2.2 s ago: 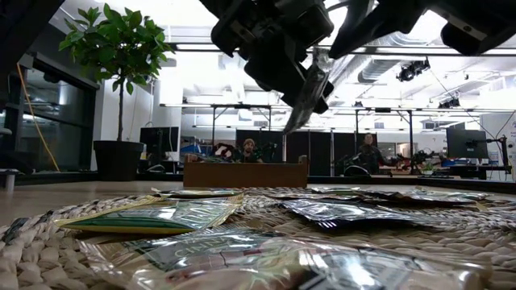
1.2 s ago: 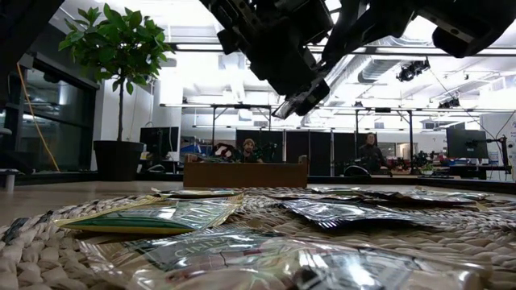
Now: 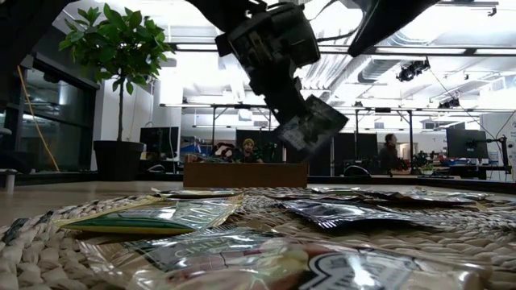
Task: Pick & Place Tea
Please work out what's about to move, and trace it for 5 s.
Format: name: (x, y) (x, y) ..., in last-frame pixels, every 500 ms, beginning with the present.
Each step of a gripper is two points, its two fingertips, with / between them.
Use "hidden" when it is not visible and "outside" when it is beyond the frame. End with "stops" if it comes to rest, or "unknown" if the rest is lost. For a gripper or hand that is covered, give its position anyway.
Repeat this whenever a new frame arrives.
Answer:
dark tea packet: (310, 127) (294, 115) (278, 103) (258, 108) (234, 123) (215, 137) (213, 147) (212, 152) (213, 160) stops
robot's left gripper: (305, 114)/(305, 114) (292, 99)/(292, 99) (277, 82)/(277, 82) (245, 105)/(245, 105) (216, 126)/(216, 126) (209, 129)/(209, 129) (207, 143)/(207, 143) (206, 145)/(208, 143) (207, 137)/(210, 132) (214, 94)/(214, 92) (218, 76)/(218, 76)
robot's right gripper: (359, 48)/(351, 55) (398, 82)/(392, 89) (397, 87)/(395, 92) (390, 90)/(389, 94) (387, 89)/(388, 94) (381, 90)/(383, 95) (380, 89)/(382, 95) (380, 89)/(382, 95) (384, 90)/(385, 96) (383, 86)/(382, 93) (388, 95)/(386, 105)

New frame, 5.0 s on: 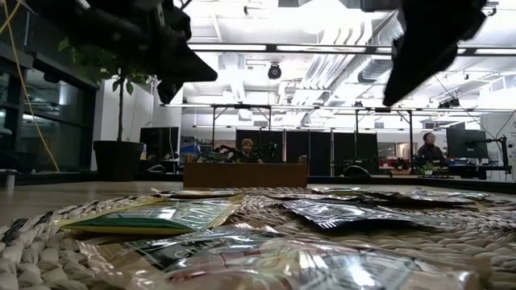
cinnamon apple tea packet: (278, 263) (278, 263) (278, 263) (278, 263) (278, 263) (278, 263) (278, 263) (278, 263) (280, 263) (288, 263) (294, 265)
robot's left gripper: (218, 76)/(218, 76) (191, 78)/(191, 78) (153, 99)/(153, 99) (130, 91)/(130, 91) (129, 117)/(129, 117) (136, 139)/(136, 139) (117, 163)/(117, 163) (116, 173)/(116, 173) (122, 171)/(122, 171) (123, 170)/(123, 170) (130, 175)/(132, 173)
robot's right gripper: (388, 95)/(386, 105) (392, 112)/(385, 125) (316, 84)/(312, 99) (307, 71)/(302, 87) (303, 66)/(299, 77) (306, 77)/(305, 78) (193, 120)/(193, 120) (195, 163)/(195, 163) (202, 171)/(202, 171) (203, 199)/(203, 200) (220, 232)/(220, 232)

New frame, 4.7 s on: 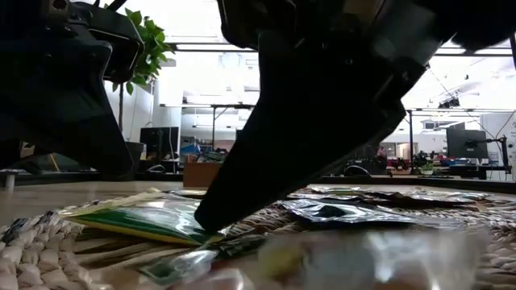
green and yellow tea packet: (157, 217) (161, 217) (162, 218) (162, 220) (163, 222) (165, 222) (193, 182) (260, 105) (269, 111) (258, 110) (252, 121)
cinnamon apple tea packet: (290, 263) (296, 266) (308, 267) (320, 268) (332, 268) (345, 267) (353, 265) stops
robot's left gripper: (123, 170)/(123, 170) (139, 188)/(151, 175) (146, 203)/(176, 173) (148, 212)/(180, 179) (162, 223)/(169, 217) (167, 220)/(167, 220) (188, 167)/(188, 167) (250, 82)/(250, 82) (269, 82)/(269, 82) (255, 94)/(255, 94) (246, 110)/(246, 110)
robot's right gripper: (208, 222)/(208, 222) (221, 233)/(221, 233) (223, 234)/(223, 234) (223, 234)/(223, 234) (225, 236)/(225, 236) (238, 202)/(238, 202) (349, 18)/(349, 18) (447, 69)/(447, 69) (465, 111)/(465, 111) (394, 103)/(394, 103) (365, 104)/(365, 104)

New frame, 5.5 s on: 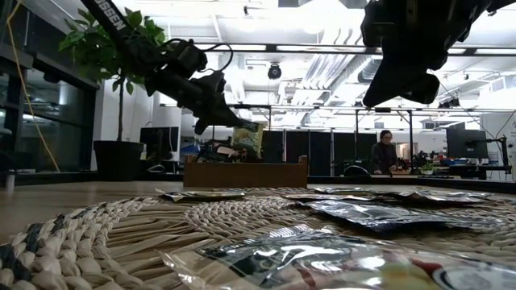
green and yellow tea packet: (248, 139) (249, 151) (248, 154) (248, 163) stops
robot's left gripper: (243, 124)/(243, 124) (245, 138)/(245, 138) (244, 143)/(244, 143) (244, 144)/(245, 141) (244, 137)/(247, 127) (219, 122)/(224, 109) (176, 112)/(187, 92) (143, 156)/(158, 132) (146, 157)/(157, 140) (140, 168)/(161, 146) (132, 174)/(156, 153)
robot's right gripper: (364, 104)/(364, 104) (363, 104)/(363, 104) (363, 104)/(363, 104) (363, 104)/(363, 104) (356, 97)/(356, 97) (322, 105)/(322, 105) (280, 113)/(280, 113) (253, 150)/(253, 150) (250, 149)/(250, 149) (239, 159)/(239, 159) (239, 191)/(239, 191)

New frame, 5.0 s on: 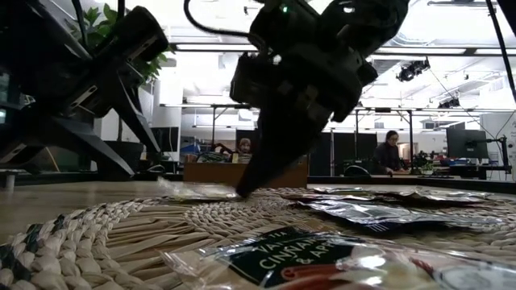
green and yellow tea packet: (201, 192) (200, 193) (199, 194) (199, 189) (199, 183) (192, 171) (197, 146) (221, 124) (228, 118) (234, 111) (230, 107)
woven placemat: (280, 231) (280, 231) (281, 231) (289, 232) (296, 232) (302, 233) stops
cinnamon apple tea packet: (353, 265) (354, 264) (355, 263) (373, 264) (391, 265) (404, 266) stops
robot's left gripper: (132, 174)/(156, 153) (140, 190)/(165, 171) (154, 203)/(177, 184) (170, 191)/(173, 188) (170, 190)/(170, 190) (167, 148)/(167, 148) (201, 112)/(201, 112) (211, 101)/(211, 101) (224, 89)/(224, 89) (223, 91)/(223, 91) (217, 99)/(217, 99)
robot's right gripper: (239, 191)/(239, 191) (238, 197)/(238, 197) (237, 197)/(237, 197) (232, 194)/(232, 194) (238, 199)/(238, 199) (258, 162)/(258, 162) (246, 86)/(245, 89) (238, 75)/(234, 94) (230, 89)/(227, 106) (224, 86)/(223, 94) (224, 94)/(224, 94)

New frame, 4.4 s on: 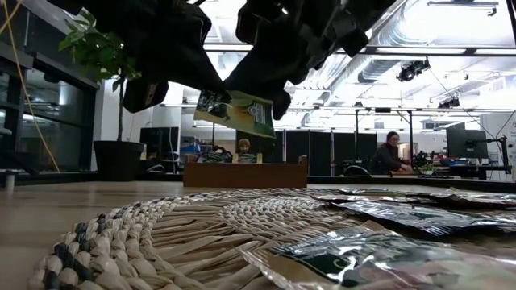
green and yellow tea packet: (235, 112) (232, 108) (226, 104) (248, 84) (288, 35) hidden hidden hidden hidden (285, 11) (260, 76)
robot's left gripper: (223, 90)/(223, 90) (221, 95)/(221, 95) (210, 99)/(210, 99) (207, 105)/(209, 103) (260, 48)/(263, 31) (270, 8)/outside outside outside outside outside (250, 73)/(250, 73)
robot's right gripper: (225, 85)/(223, 97) (224, 91)/(224, 92) (231, 104)/(231, 104) (244, 71)/(244, 71) (291, 8)/(291, 8) outside outside outside outside outside outside

